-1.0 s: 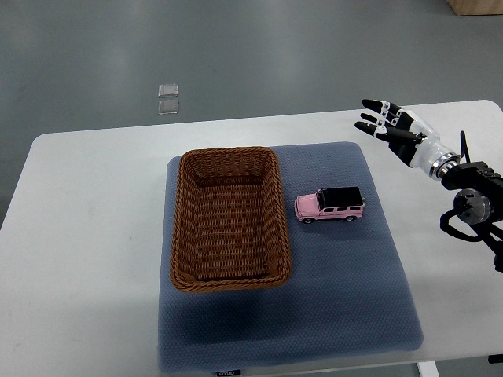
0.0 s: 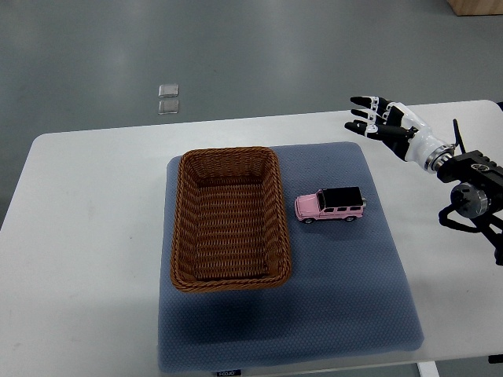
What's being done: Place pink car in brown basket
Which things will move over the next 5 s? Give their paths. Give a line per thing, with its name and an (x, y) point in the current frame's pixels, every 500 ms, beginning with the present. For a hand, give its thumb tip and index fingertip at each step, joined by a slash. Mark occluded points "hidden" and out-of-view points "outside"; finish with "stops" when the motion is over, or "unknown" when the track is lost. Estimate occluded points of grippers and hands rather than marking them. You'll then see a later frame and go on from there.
pink toy car: (330, 204) (330, 204) (330, 204) (330, 204) (331, 205) (326, 203) (330, 158) (304, 156) (257, 182) (222, 203) (237, 200)
five-fingered robot hand: (345, 126)/(351, 100) (327, 148)/(321, 115) (333, 180)/(313, 150) (339, 198)/(314, 170) (343, 212)/(317, 184) (340, 213)/(319, 186) (347, 168)/(326, 139) (323, 165)/(300, 135) (278, 190)/(251, 161) (244, 209)/(214, 180) (260, 191)/(226, 168)

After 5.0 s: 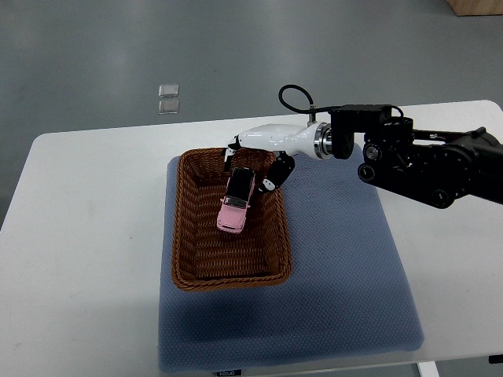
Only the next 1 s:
five-fingered robot hand: (259, 191)/(226, 168) (311, 129)/(300, 94) (369, 118)/(378, 93)

